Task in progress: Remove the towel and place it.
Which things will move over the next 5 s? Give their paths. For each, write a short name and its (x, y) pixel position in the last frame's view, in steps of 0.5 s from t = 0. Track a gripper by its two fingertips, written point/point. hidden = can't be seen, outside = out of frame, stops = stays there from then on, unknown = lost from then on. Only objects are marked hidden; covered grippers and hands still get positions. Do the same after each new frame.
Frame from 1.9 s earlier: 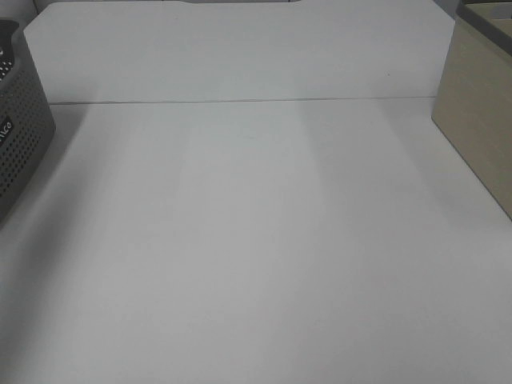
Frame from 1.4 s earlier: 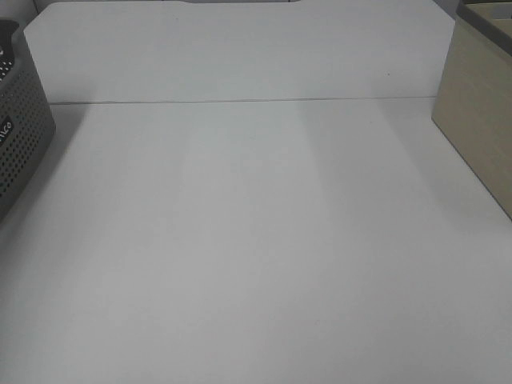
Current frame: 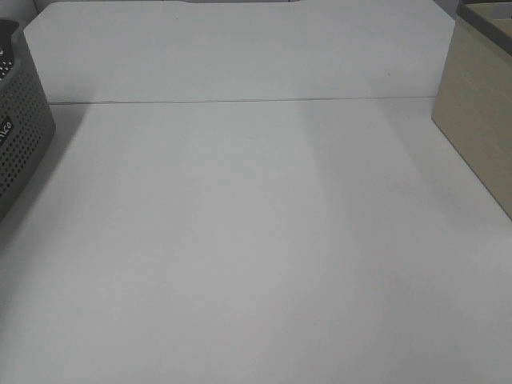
blue towel: hidden hidden hidden hidden hidden hidden hidden hidden (51, 67) (70, 81) (92, 98)
right gripper: outside outside outside outside outside outside outside outside (436, 187)/(436, 178) (424, 160)/(424, 150) (409, 128)/(409, 119)

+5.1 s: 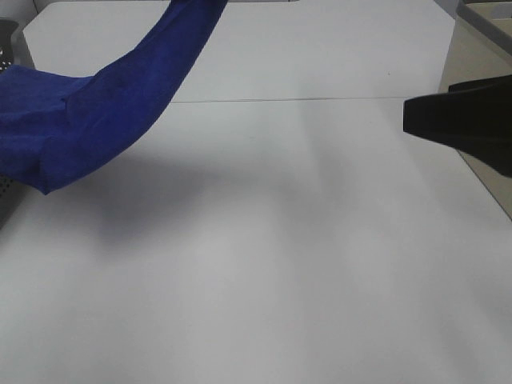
blue towel: (98, 102) (95, 101) (93, 99) (93, 97) (94, 94) (96, 93) (97, 93) (102, 94) (105, 94) stops
right gripper: (406, 120)/(406, 110) (312, 141)/(311, 131) (218, 162)/(217, 152) (138, 175)/(137, 165) (86, 173)/(88, 161) (46, 166)/(70, 122) (59, 152)/(80, 93) (83, 151)/(95, 89) (104, 150)/(110, 88) (121, 147)/(125, 89) (130, 139)/(137, 101)

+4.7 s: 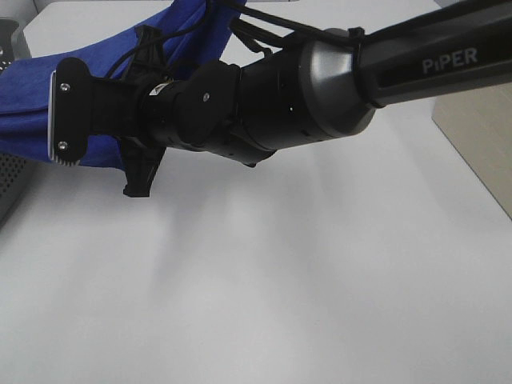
blue towel: (107, 94) (106, 96) (105, 110) (111, 121) (132, 108) (163, 89) (212, 80) (251, 119) (234, 110) (251, 104) (253, 116)
right gripper: (126, 146)/(130, 90) (132, 135)/(140, 106) (149, 135)/(156, 122) (186, 136)/(189, 128) (222, 130)/(223, 122) (262, 85)/(263, 77) (340, 74)/(339, 66) outside outside outside outside

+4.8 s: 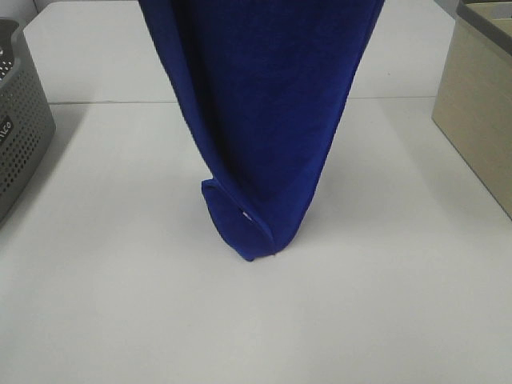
blue towel: (266, 98) (235, 143) (238, 155) (241, 94) (226, 61) (222, 59) (224, 70) (235, 86) (240, 79) (234, 61) (236, 69)

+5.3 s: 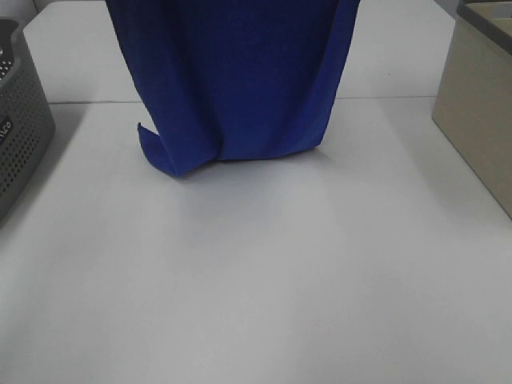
blue towel: (238, 78) (238, 143) (238, 208) (232, 224) (232, 276) (227, 280) stops
left gripper: outside outside (80, 183)/(86, 174) (44, 231)/(52, 220) (10, 382)/(14, 378) outside outside outside outside outside outside
right gripper: outside outside (411, 200)/(403, 190) (417, 284)/(409, 271) (445, 382)/(440, 378) outside outside outside outside outside outside

